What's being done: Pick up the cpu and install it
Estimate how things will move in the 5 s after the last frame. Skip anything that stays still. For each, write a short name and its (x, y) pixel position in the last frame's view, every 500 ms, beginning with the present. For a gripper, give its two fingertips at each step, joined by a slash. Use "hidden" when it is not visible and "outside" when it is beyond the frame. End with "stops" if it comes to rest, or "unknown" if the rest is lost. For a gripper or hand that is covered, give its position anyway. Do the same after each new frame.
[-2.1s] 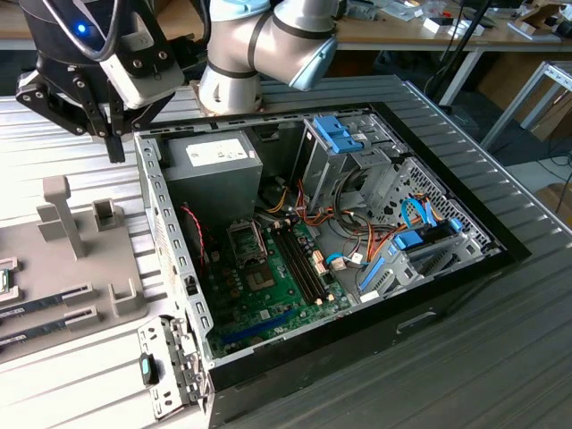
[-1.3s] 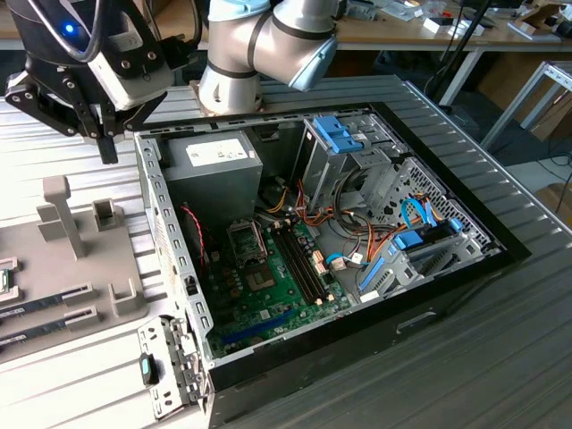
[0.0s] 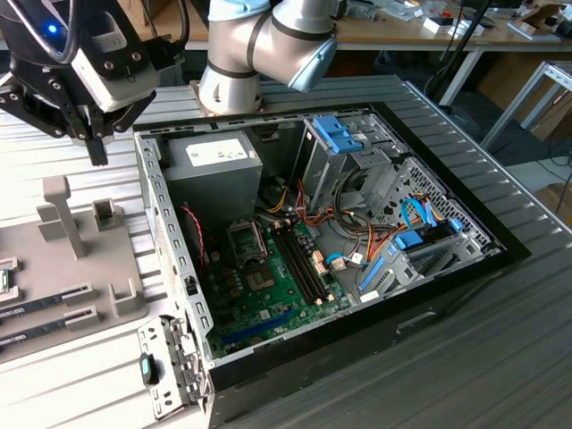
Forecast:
gripper: (98, 158)/(97, 158) (93, 158)/(92, 158) (90, 159)/(89, 159) (86, 159)/(86, 159) (83, 160)/(83, 160) (78, 160)/(78, 161) (75, 161)/(74, 161) (71, 162)/(70, 162) (68, 162)/(67, 162) (64, 163)/(63, 163) (61, 163)/(60, 163)

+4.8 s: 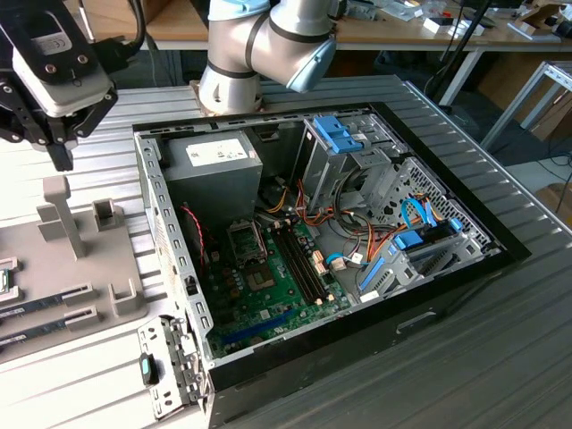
gripper: (62, 163)/(62, 163) (60, 163)/(59, 163) (44, 166)/(43, 166) (40, 166)/(39, 167) (38, 167)/(37, 167) (36, 167)/(35, 167) (34, 167)/(33, 167) (30, 168)/(29, 168) (27, 169)/(26, 169) (25, 171)/(24, 171) (23, 172)/(22, 172)

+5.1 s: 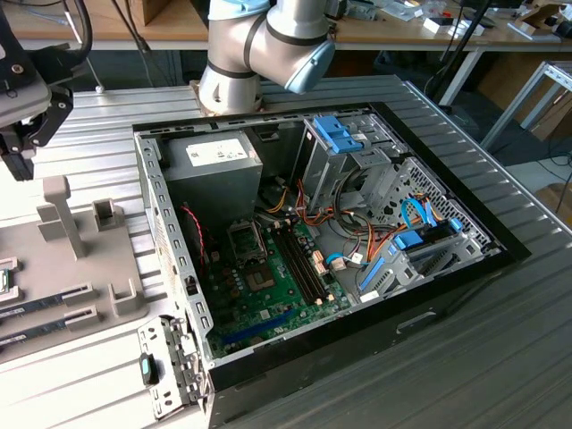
gripper: (22, 172)/(22, 172) (20, 173)/(20, 173) (19, 174)/(18, 174) (18, 175)/(17, 175) (16, 176)/(15, 176) (15, 177)/(14, 177) (14, 177)/(14, 178) (13, 178)/(13, 178) (12, 179)/(11, 179) stops

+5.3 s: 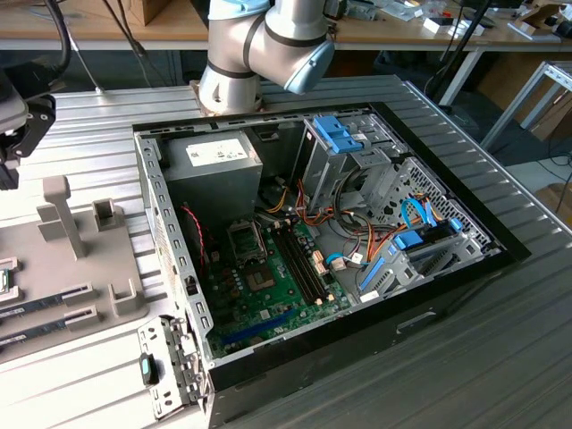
gripper: (7, 182)/(7, 182) (6, 182)/(5, 183) (5, 183)/(4, 183) (4, 184)/(3, 184) (3, 185)/(3, 185) (3, 186)/(2, 186) (2, 187)/(1, 187) (1, 189)/(0, 189) stops

